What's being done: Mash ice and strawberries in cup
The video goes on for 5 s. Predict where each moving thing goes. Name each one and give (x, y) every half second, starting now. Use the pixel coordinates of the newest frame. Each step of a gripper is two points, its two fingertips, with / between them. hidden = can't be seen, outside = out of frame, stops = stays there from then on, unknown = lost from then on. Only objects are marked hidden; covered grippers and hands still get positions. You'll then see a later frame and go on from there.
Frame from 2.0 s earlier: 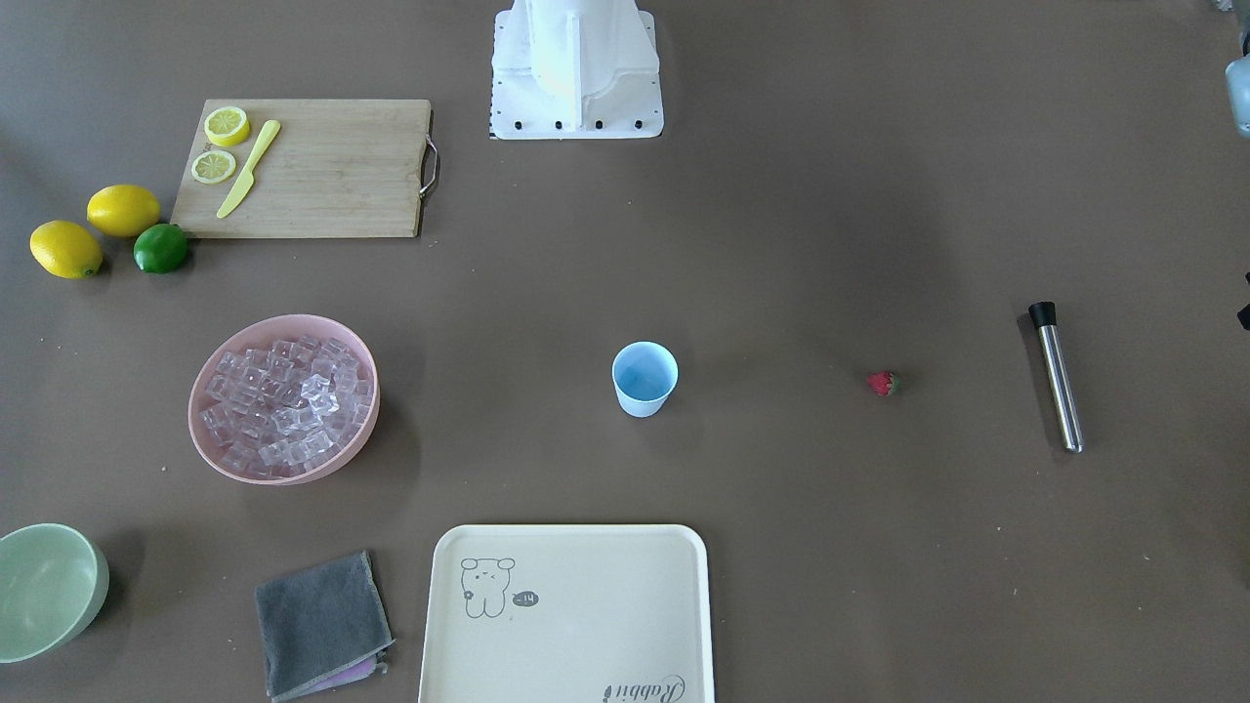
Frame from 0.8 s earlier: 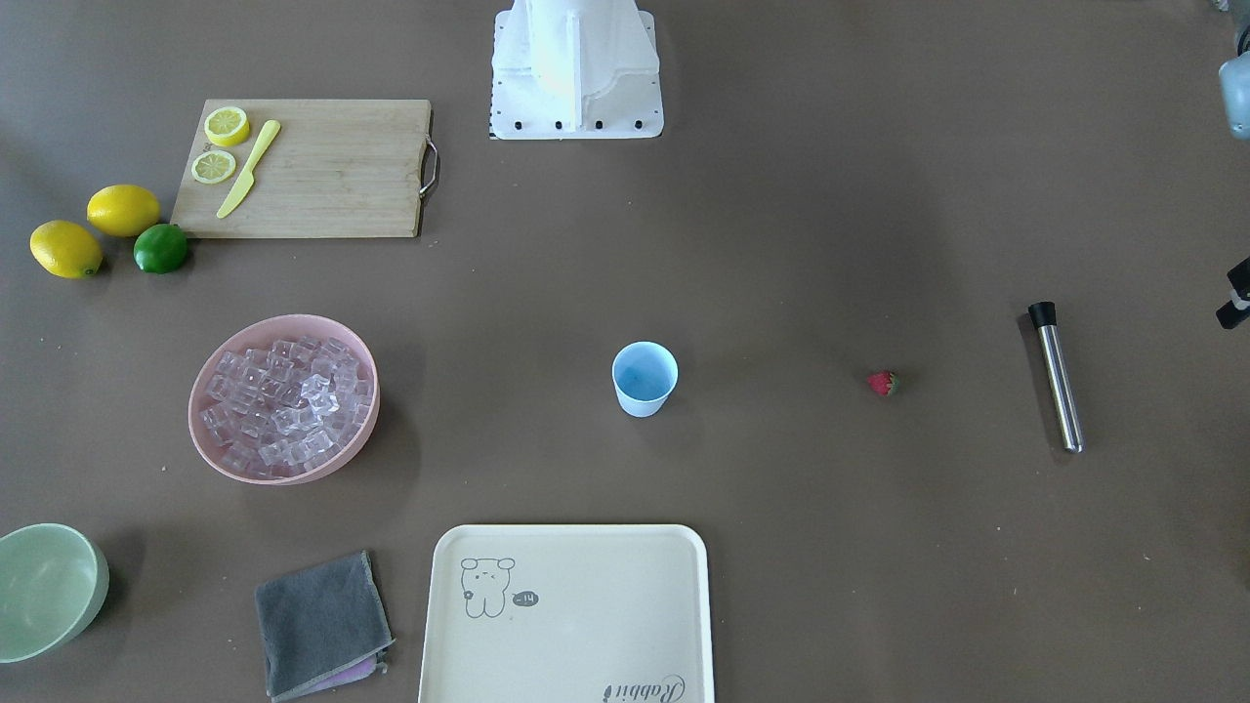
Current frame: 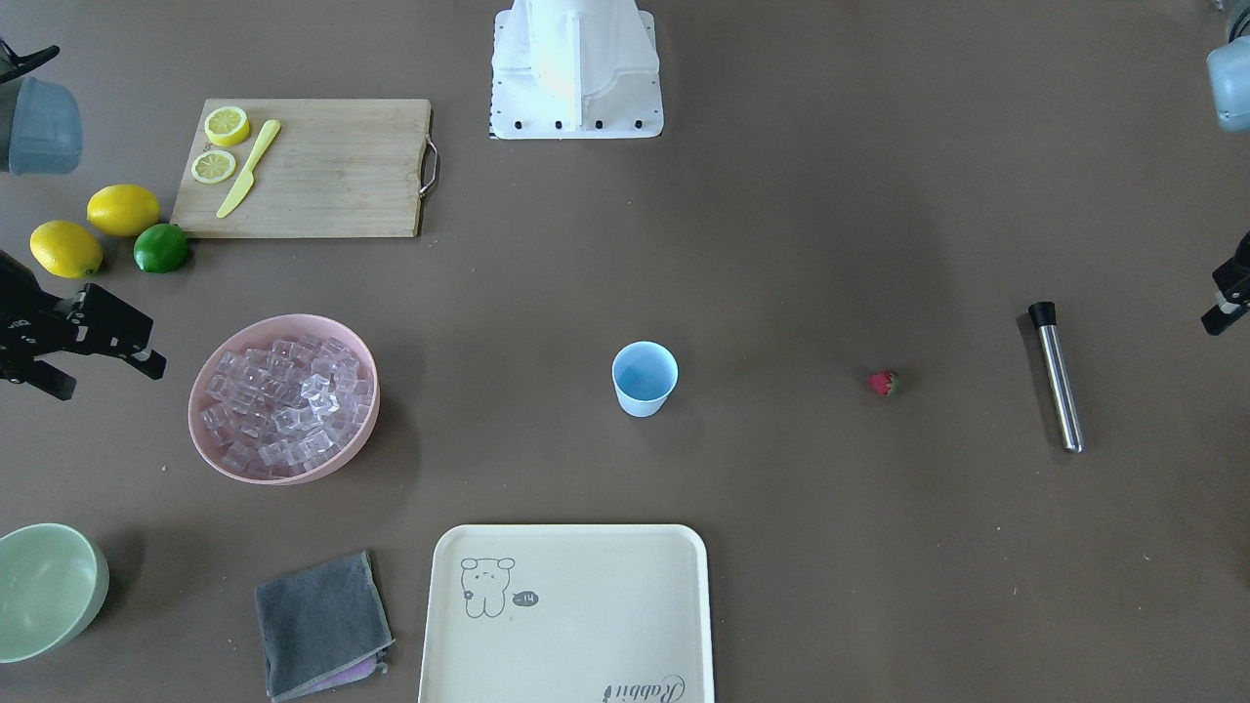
robot's left gripper: outside/(1212, 329) outside/(1208, 330) outside/(1204, 335) outside/(1194, 337) outside/(1193, 337) outside/(1192, 337) outside/(1190, 338) outside/(1188, 339) outside/(1187, 339) outside/(1179, 340) outside/(1176, 340)
robot's right gripper: (157, 372)/(72, 392) (292, 370)/(211, 388) (327, 376)/(254, 390) (334, 394)/(262, 408) (345, 397)/(274, 411) (351, 400)/(283, 413) (347, 399)/(287, 411) (345, 399)/(298, 409) (339, 402)/(309, 407) (337, 401)/(315, 405) (341, 390)/(317, 394)

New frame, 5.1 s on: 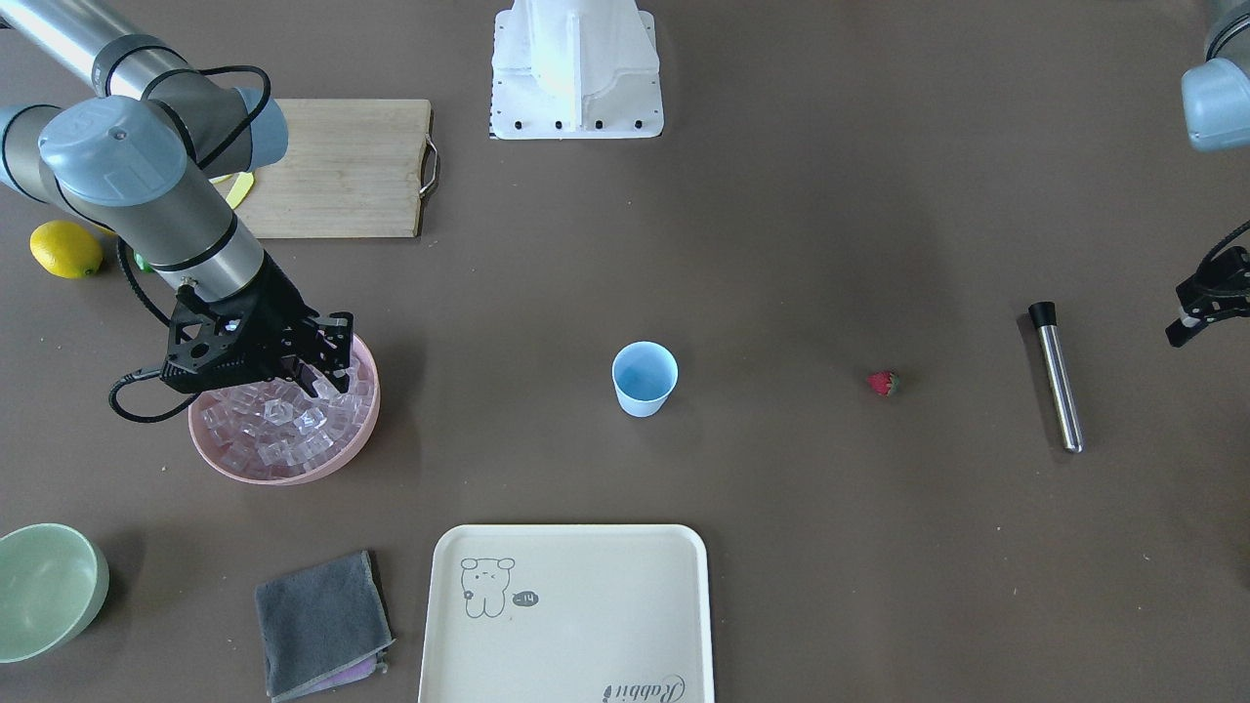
clear ice cube: (326, 387) (460, 371) (594, 356) (640, 355) (654, 361) (653, 374) (653, 387) stops
robot's right gripper: (347, 388)/(322, 392) (462, 377)/(436, 378) (611, 366)/(586, 366) (668, 357)/(643, 357) (668, 359)/(644, 359) (683, 350)/(614, 352) (577, 350)/(498, 357) (374, 346)/(298, 367) (336, 365)/(264, 392) (335, 376)/(265, 402) (346, 372)/(280, 396)

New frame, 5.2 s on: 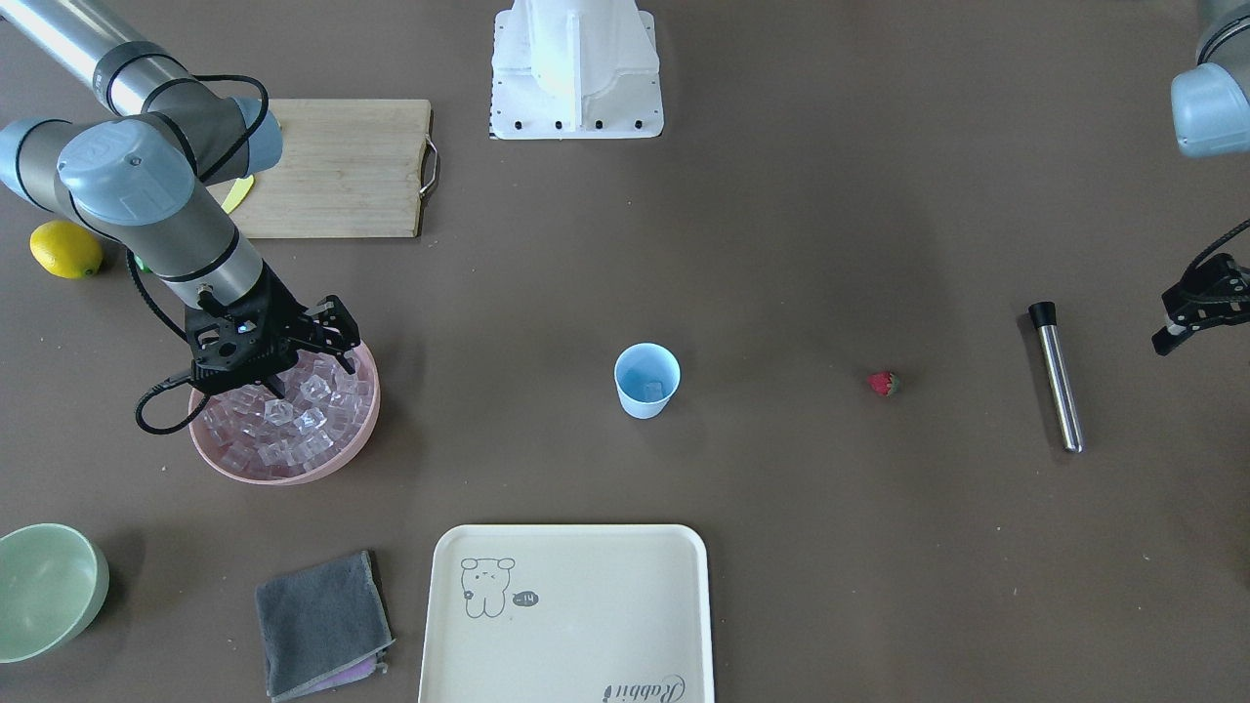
clear ice cube: (324, 367) (324, 367) (324, 369) (324, 372) (325, 371) (325, 367) (326, 362) (412, 360) (531, 358) (650, 355) (648, 364)
robot's left gripper: outside/(1161, 348) outside/(1161, 349) outside/(1161, 351) outside/(1160, 349) outside/(1159, 349) outside/(1159, 349) outside/(1159, 349) (1247, 373)/(1155, 351) (1223, 375)/(1135, 353) (1196, 384)/(1112, 361) (1194, 385)/(1109, 363)
robot's right gripper: (351, 370)/(286, 393) (351, 372)/(298, 391) (348, 376)/(303, 391) (347, 376)/(302, 392) (345, 379)/(304, 393) (339, 381)/(317, 389) (341, 367)/(319, 375) (438, 346)/(413, 351) (593, 351)/(569, 352) (665, 359)/(641, 358) (660, 383)/(637, 382)

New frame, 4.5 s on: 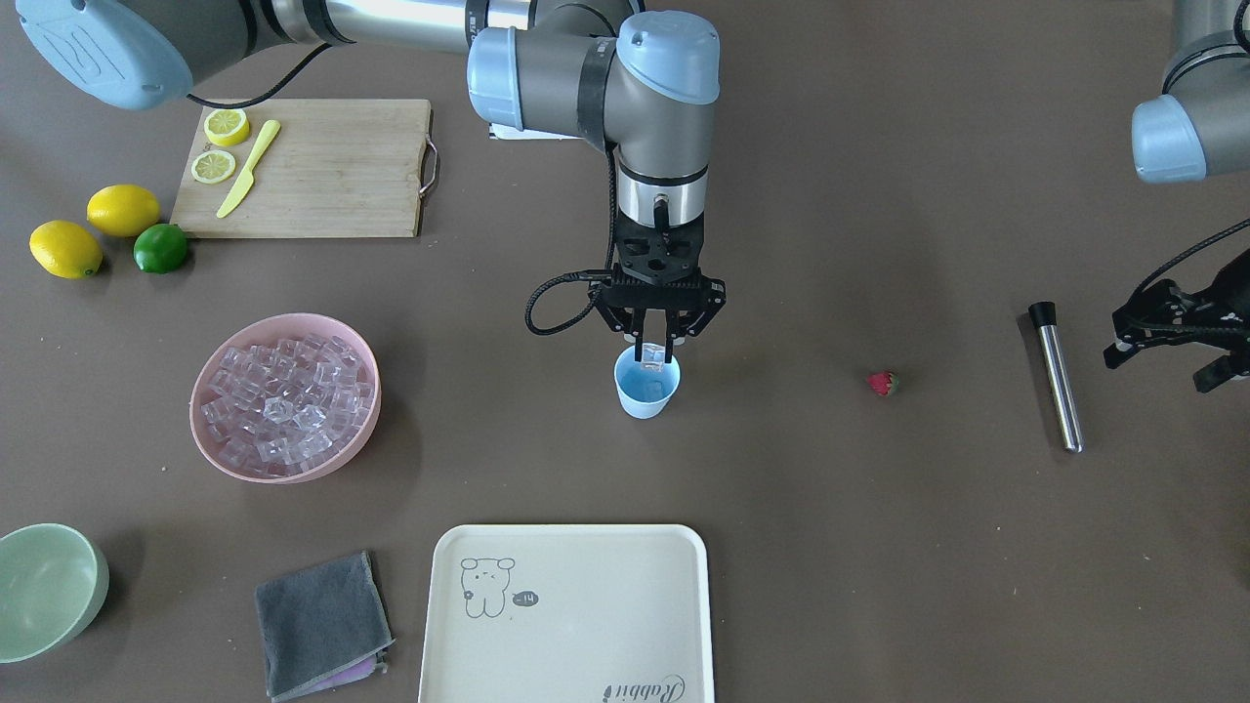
clear ice cube: (652, 355) (648, 364) (643, 372) stops
robot's right gripper: (665, 359)/(641, 358) (660, 383)/(637, 382) (657, 371)/(634, 370) (653, 370)/(625, 369) (672, 364)/(598, 363) (495, 332)/(414, 344) (361, 345)/(285, 367) (323, 410)/(251, 433) (332, 425)/(261, 449) (346, 419)/(278, 442) (348, 419)/(283, 440)

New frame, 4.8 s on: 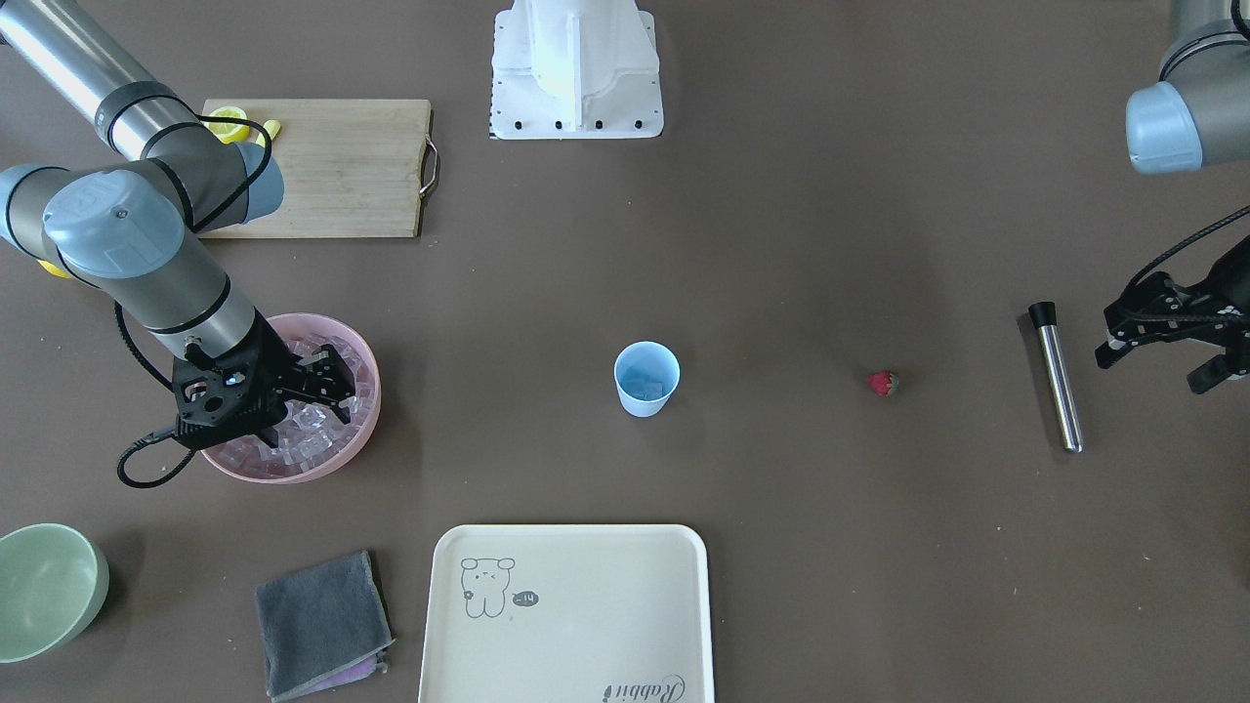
robot's right gripper: (346, 419)/(279, 442) (352, 418)/(289, 438) (350, 421)/(295, 438) (339, 434)/(288, 449) (336, 436)/(287, 450) (325, 444)/(293, 453) (315, 447)/(302, 450) (312, 446)/(306, 447) (324, 436)/(286, 447) (344, 423)/(277, 442) (339, 423)/(279, 439)

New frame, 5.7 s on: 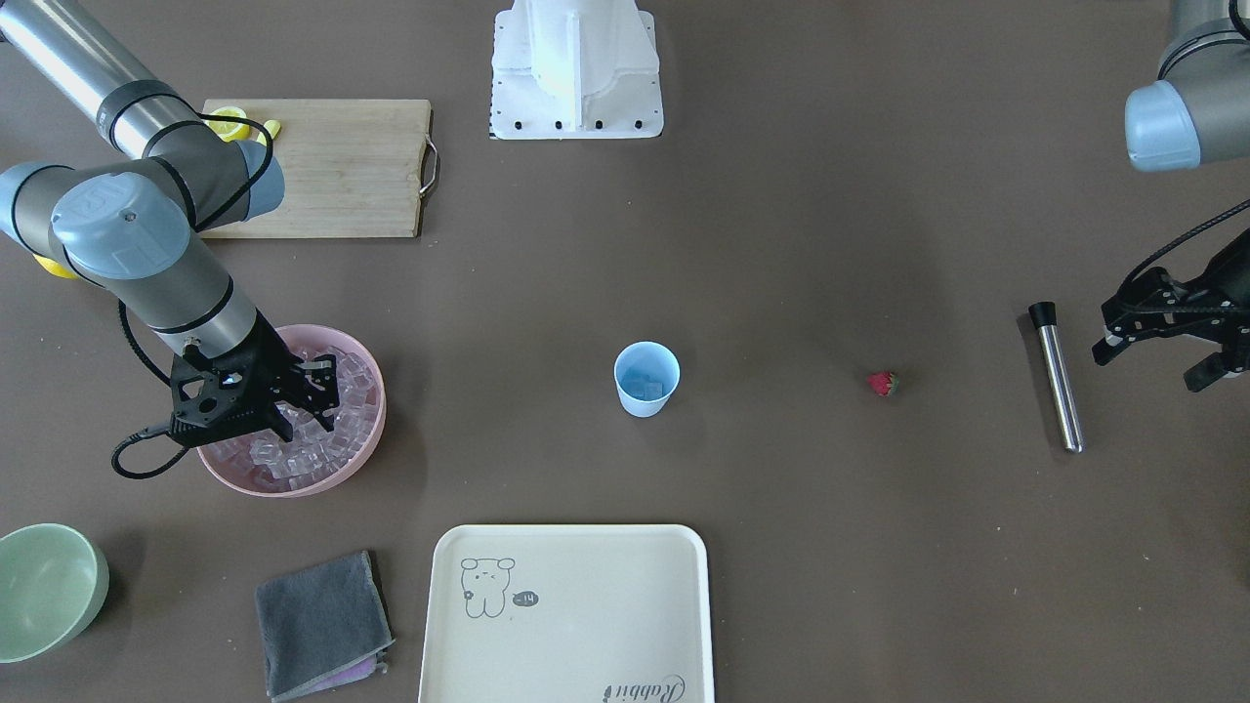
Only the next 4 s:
clear ice cube: (309, 430) (316, 415) (323, 401) (416, 377) (528, 350) (631, 327) (627, 334) (627, 344) (632, 358)
robot's left gripper: (1186, 383)/(1100, 358) (1185, 384)/(1099, 359) (1183, 385)/(1097, 360) (1173, 384)/(1088, 359) (1153, 382)/(1069, 356) (1128, 379)/(1048, 352) (1093, 376)/(1017, 348) stops
robot's right gripper: (331, 426)/(293, 436) (328, 429)/(305, 435) (328, 404)/(305, 410) (473, 361)/(448, 364) (610, 327)/(588, 328) (642, 328)/(620, 329) (637, 338)/(616, 338) (636, 342)/(614, 342) (641, 356)/(619, 356)

